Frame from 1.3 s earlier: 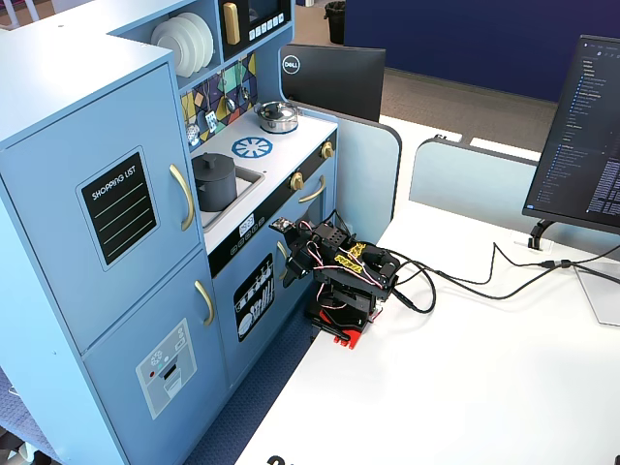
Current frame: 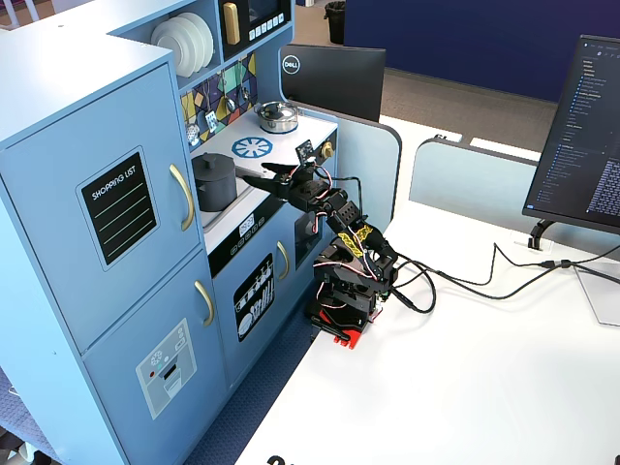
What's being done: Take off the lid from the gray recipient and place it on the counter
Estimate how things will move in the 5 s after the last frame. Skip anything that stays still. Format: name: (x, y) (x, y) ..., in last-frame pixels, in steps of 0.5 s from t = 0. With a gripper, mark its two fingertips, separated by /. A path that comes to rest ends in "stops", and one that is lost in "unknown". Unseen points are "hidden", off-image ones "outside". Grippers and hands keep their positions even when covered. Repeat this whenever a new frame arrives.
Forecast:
gray pot lid: (212, 167) (212, 167) (212, 167) (212, 167) (212, 167) (212, 167) (211, 160) (217, 145) (247, 129) (267, 131) (270, 145)
black robot gripper: (242, 178)/(262, 165) (227, 175)/(245, 161) (211, 171)/(228, 158) (208, 170)/(220, 160) (205, 169)/(213, 161) (201, 168)/(205, 163) (201, 161)/(205, 156) (208, 144)/(212, 139) (240, 126)/(245, 122) (260, 127)/(266, 124) (263, 141)/(269, 137)

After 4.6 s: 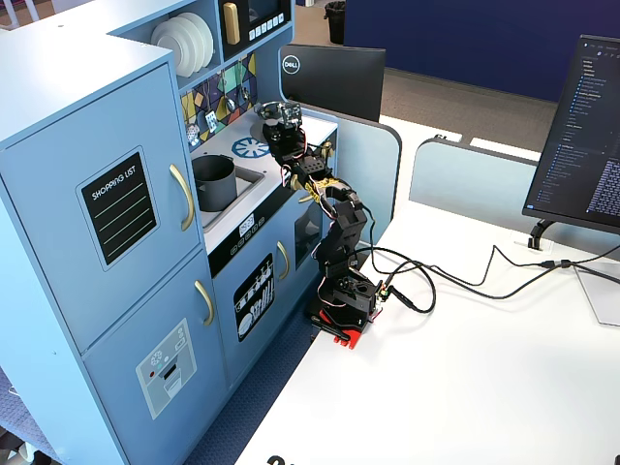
gray pot lid: (270, 133) (270, 148) (268, 156) stops
black robot gripper: (263, 128)/(269, 125) (263, 144)/(269, 140) (261, 153)/(267, 149) (258, 155)/(269, 150) (255, 152)/(274, 146) (253, 150)/(278, 142) (273, 188)/(282, 179) (282, 243)/(279, 237) (285, 277)/(283, 274) (288, 287)/(286, 284) (286, 287)/(284, 284)

